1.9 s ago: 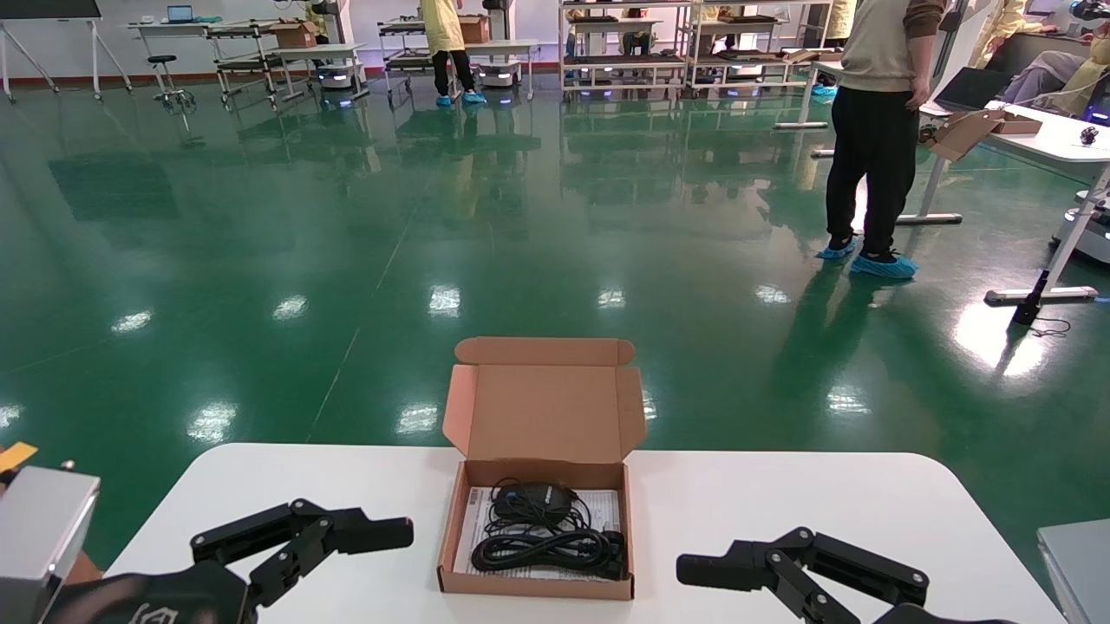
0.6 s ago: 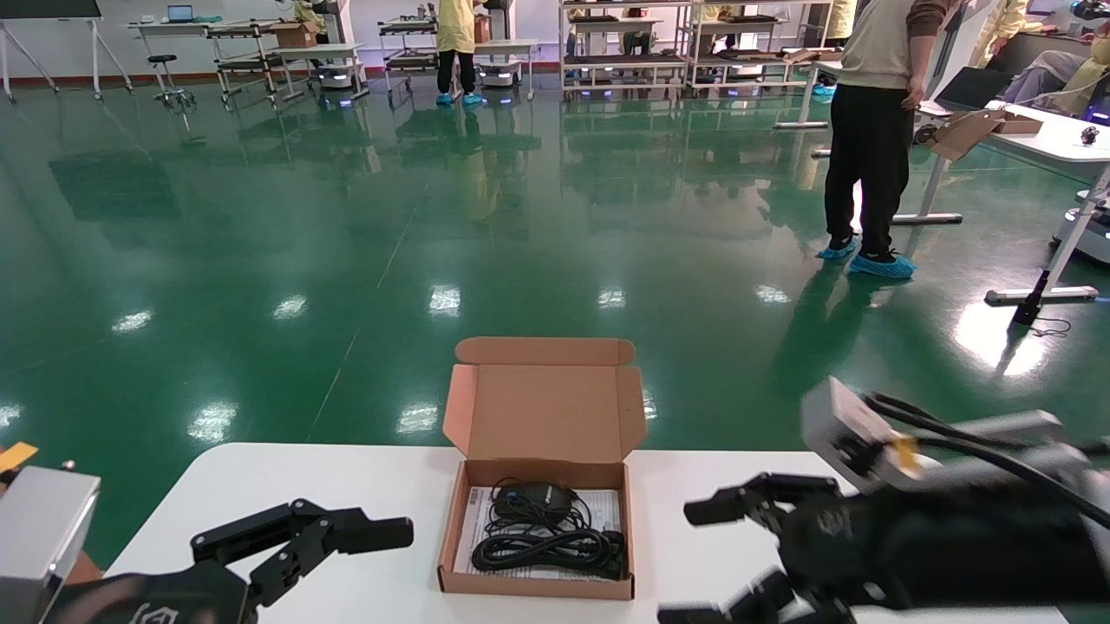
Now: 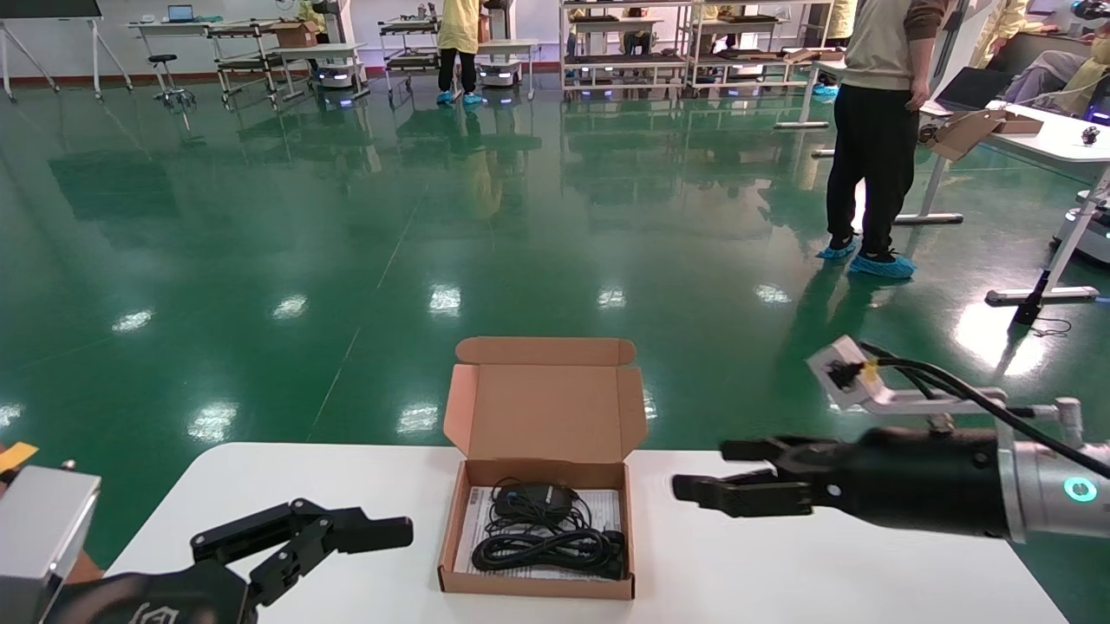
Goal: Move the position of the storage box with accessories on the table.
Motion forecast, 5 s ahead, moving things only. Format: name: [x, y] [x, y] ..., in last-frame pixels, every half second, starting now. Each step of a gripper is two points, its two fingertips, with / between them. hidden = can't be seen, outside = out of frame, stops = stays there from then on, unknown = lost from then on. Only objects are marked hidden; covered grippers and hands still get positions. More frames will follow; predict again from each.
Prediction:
open cardboard box with cables: [541, 471] [541, 471] [541, 471] [541, 471] [541, 471] [541, 471] [541, 471] [543, 473] [552, 480] [560, 487] [660, 416]
robot's right gripper: [674, 504]/[709, 471] [656, 502]/[701, 486] [613, 518]/[665, 505] [610, 542]/[663, 532] [623, 540]/[677, 532] [617, 546]/[670, 539] [618, 545]/[668, 538] [628, 548]/[661, 543] [651, 548]/[663, 546] [686, 534]/[689, 534] [742, 472]/[745, 472]

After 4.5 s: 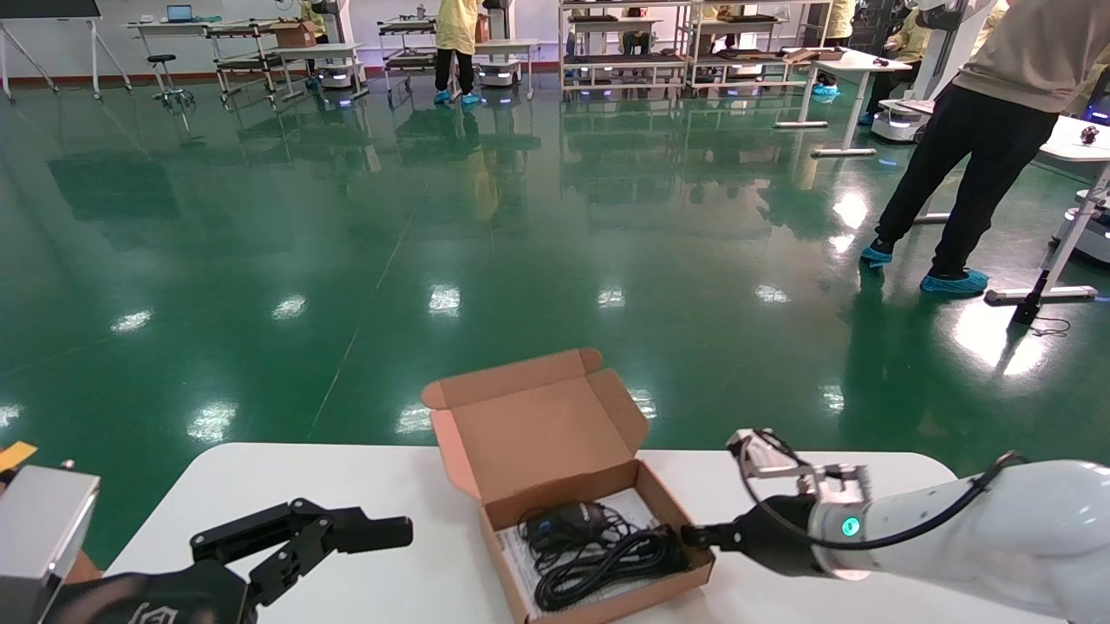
open cardboard box with cables: [560, 487] [660, 416] [760, 344] [869, 342] [959, 385] [982, 443] [952, 473] [930, 482] [928, 491] stops
robot's right gripper: [686, 534]/[689, 534] [742, 472]/[745, 472] [862, 395]/[865, 395] [1028, 403]/[1032, 403] outside outside outside [1087, 566]/[1092, 567] [1077, 580]/[1083, 581] [1075, 578]/[1090, 580] [1061, 545]/[1106, 549]

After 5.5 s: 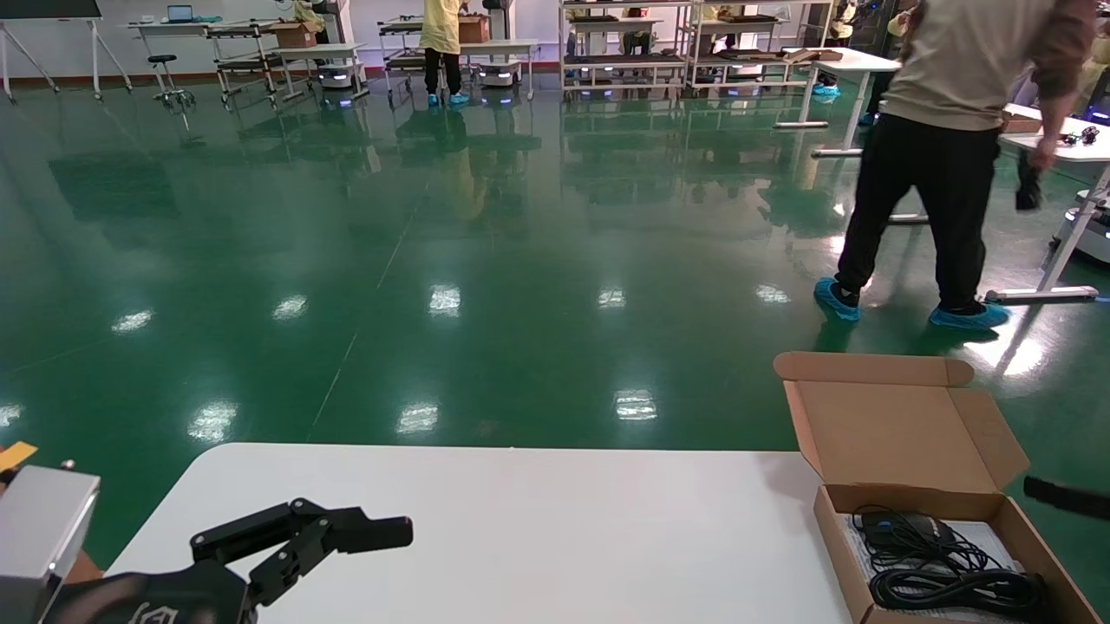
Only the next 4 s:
robot's right gripper: [1038, 492]/[1108, 498] [996, 441]/[1059, 448] [973, 375]/[1021, 394] [942, 378]/[985, 390] [859, 413]/[893, 399] [789, 483]/[813, 433] [735, 622]/[744, 509] outside outside

